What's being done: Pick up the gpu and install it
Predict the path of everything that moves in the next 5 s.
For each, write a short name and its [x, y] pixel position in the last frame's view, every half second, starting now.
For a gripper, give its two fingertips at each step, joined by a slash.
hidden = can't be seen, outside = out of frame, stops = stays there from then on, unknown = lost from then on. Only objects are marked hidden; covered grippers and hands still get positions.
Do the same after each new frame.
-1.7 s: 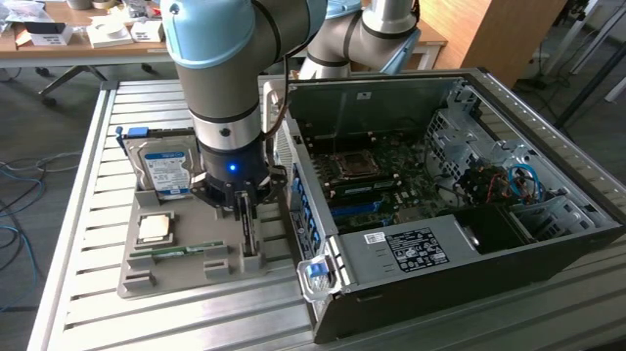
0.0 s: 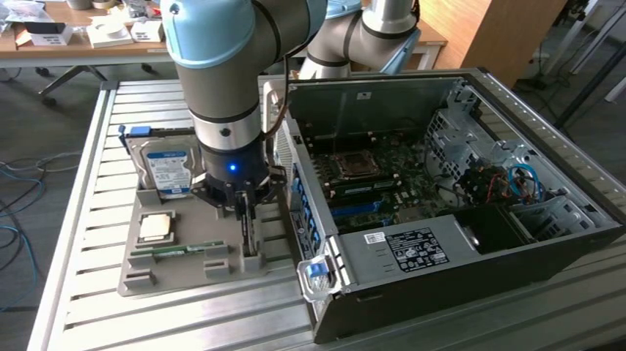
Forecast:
graphics card with black fan: [246, 221] [247, 221] [247, 221] [247, 216] [246, 210] [245, 205] [244, 195] [244, 185] [243, 174] [243, 164] [242, 153]
gripper: [251, 215]/[241, 216] [251, 215]/[241, 216] [251, 215]/[241, 216] [251, 213]/[240, 214] [251, 207]/[240, 208] [250, 199]/[239, 200] [250, 189]/[238, 190] [249, 178]/[237, 180] [249, 167]/[236, 168] [248, 155]/[235, 156] [247, 142]/[234, 143]

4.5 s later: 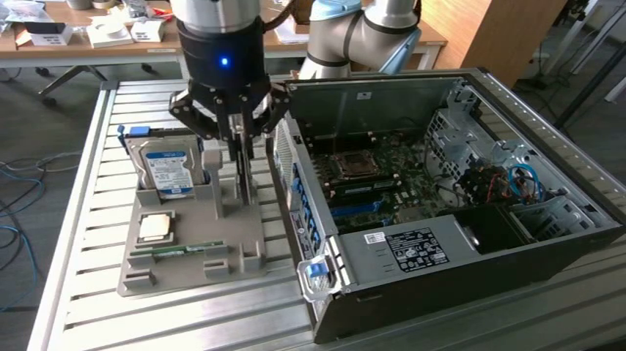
graphics card with black fan: [243, 164] [242, 153] [241, 142] [241, 131] [240, 120] [245, 116] [255, 115] [264, 114] [279, 113] [298, 111] [315, 109]
gripper: [248, 155]/[235, 156] [247, 142]/[234, 143] [246, 128]/[232, 129] [246, 116]/[231, 117] [245, 109]/[231, 110] [246, 108]/[231, 109] [254, 108]/[239, 109] [265, 107]/[251, 108] [282, 105]/[268, 106] [300, 104]/[286, 105] [317, 103]/[304, 104]

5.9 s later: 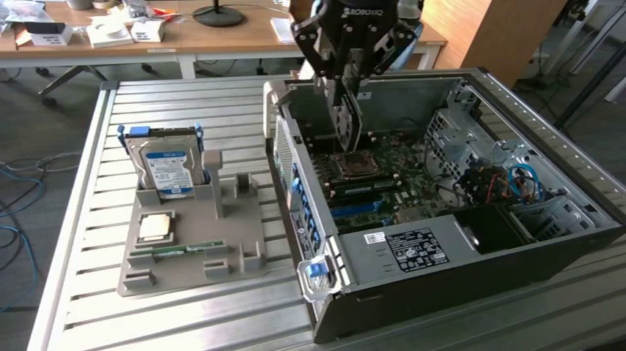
graphics card with black fan: [345, 107] [360, 106] [374, 104] [388, 102] [401, 101] [414, 99] [426, 98] stops
gripper: [346, 100]/[334, 101] [362, 99]/[350, 99] [377, 97]/[365, 98] [392, 96]/[381, 96] [407, 95]/[395, 95] [417, 94]/[406, 95] [434, 94]/[423, 94] [433, 94]/[423, 95] [437, 94]/[427, 95] stops

